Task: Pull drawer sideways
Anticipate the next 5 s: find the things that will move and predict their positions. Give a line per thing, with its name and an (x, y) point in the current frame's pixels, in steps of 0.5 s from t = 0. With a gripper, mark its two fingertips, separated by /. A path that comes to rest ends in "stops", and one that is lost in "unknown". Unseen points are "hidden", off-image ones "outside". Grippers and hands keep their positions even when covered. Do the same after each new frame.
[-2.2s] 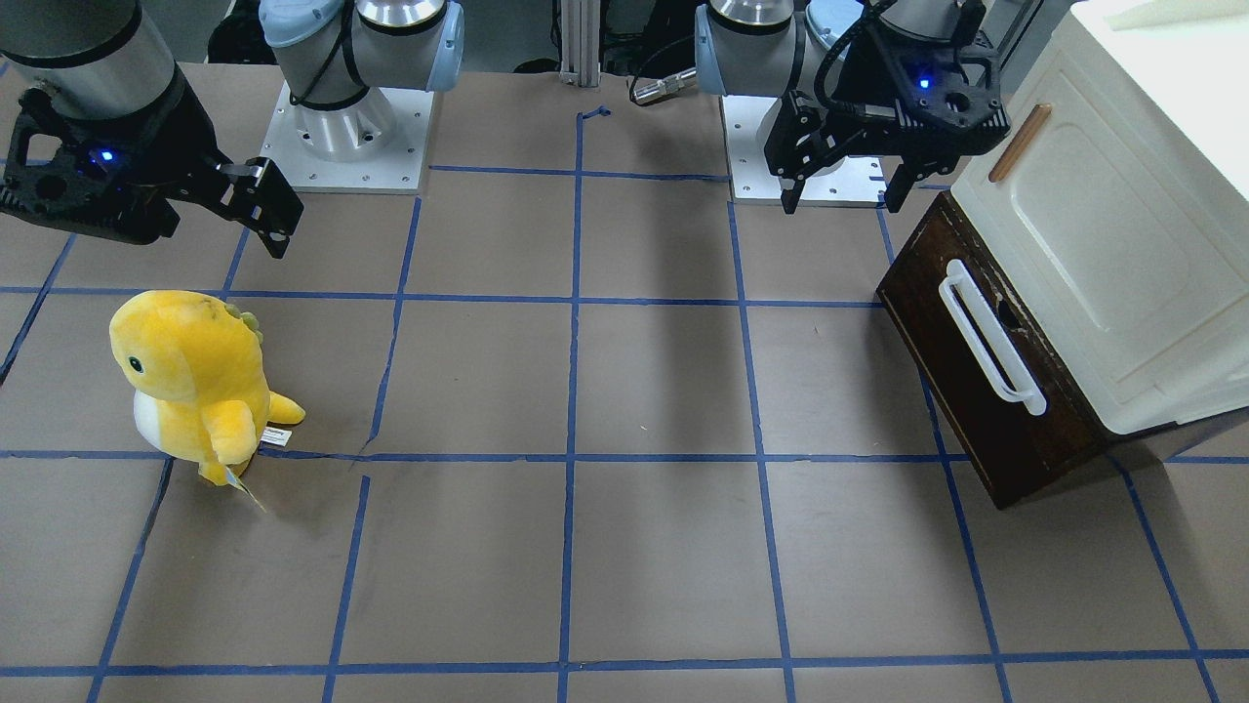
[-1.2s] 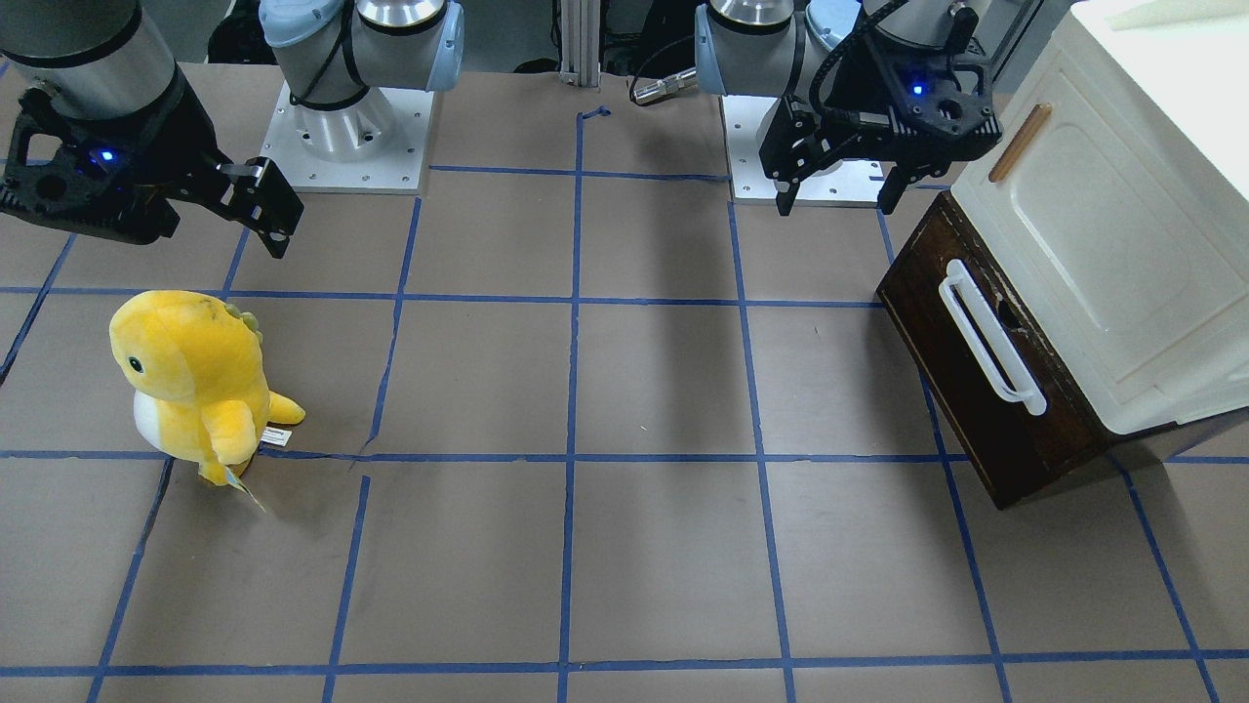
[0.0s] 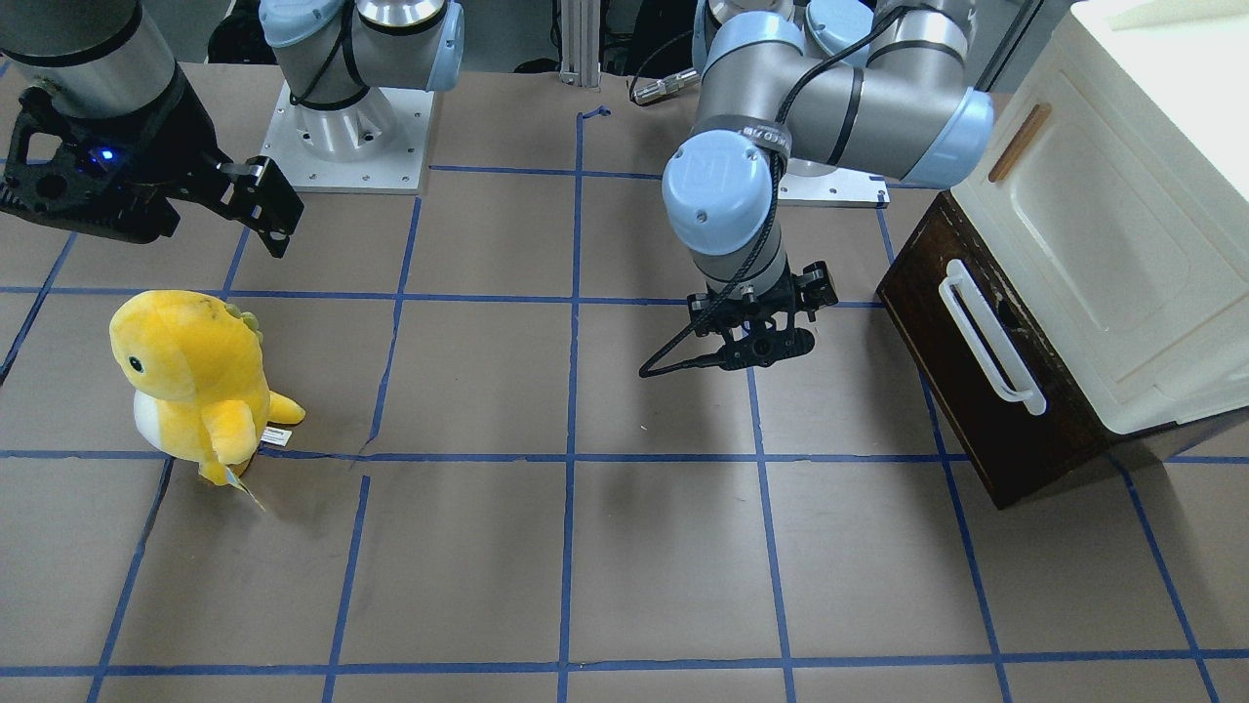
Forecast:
robot's left gripper: (806, 313)/(732, 331) (861, 324)/(795, 339) (947, 323)/(886, 330) (989, 322)/(926, 327) (990, 328)/(928, 331) (998, 329)/(942, 332) (990, 330)/(959, 332) (987, 331)/(967, 333) (980, 333)/(961, 335) (968, 338)/(950, 340) (956, 346)/(938, 347)

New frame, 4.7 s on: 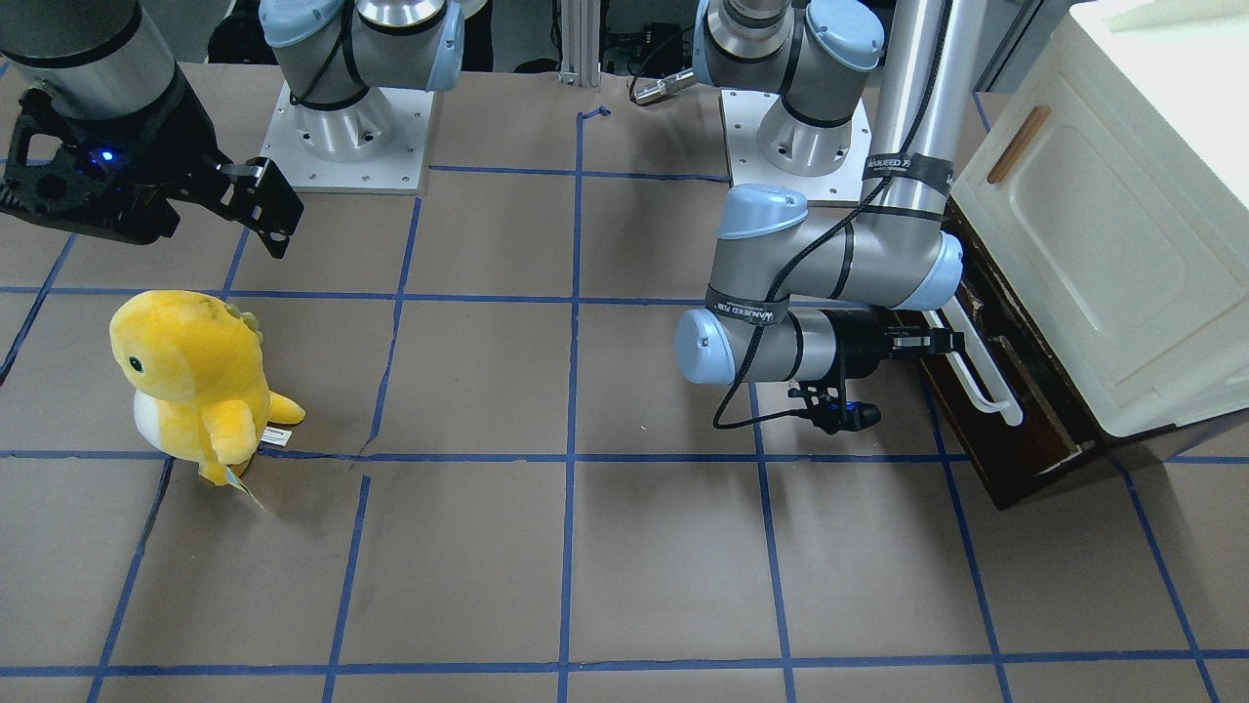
dark wooden drawer with white handle: (1023, 348) (1013, 348) (1003, 349) (993, 350) (986, 350) (978, 350) stops
robot's left gripper: (962, 342)/(944, 343) (951, 347)/(934, 348) (936, 347)/(919, 348) (922, 349)/(907, 350) (916, 351)/(901, 352) (903, 351)/(888, 352) (890, 350)/(876, 351) (893, 344)/(865, 348) (888, 291)/(827, 308) (852, 214)/(777, 233) (833, 161)/(747, 171)

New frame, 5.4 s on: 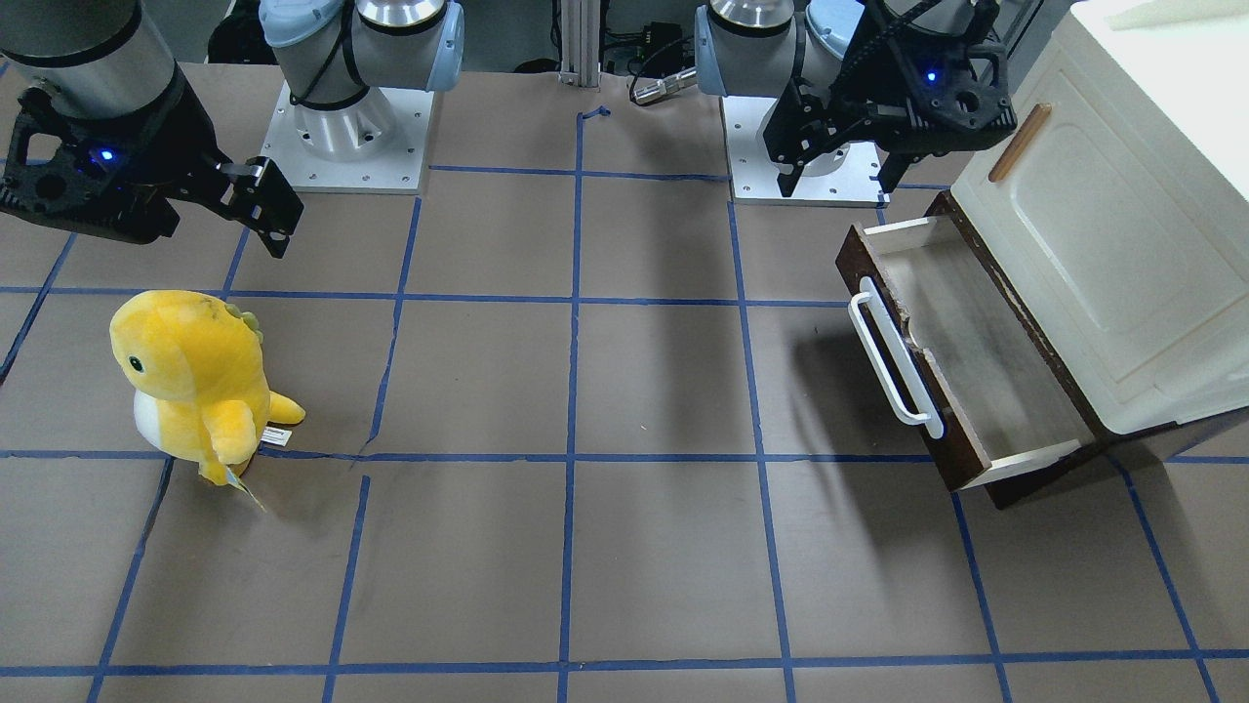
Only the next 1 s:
robot's left gripper: (876, 186)/(785, 191) (890, 233)/(796, 234) (886, 236)/(792, 236)

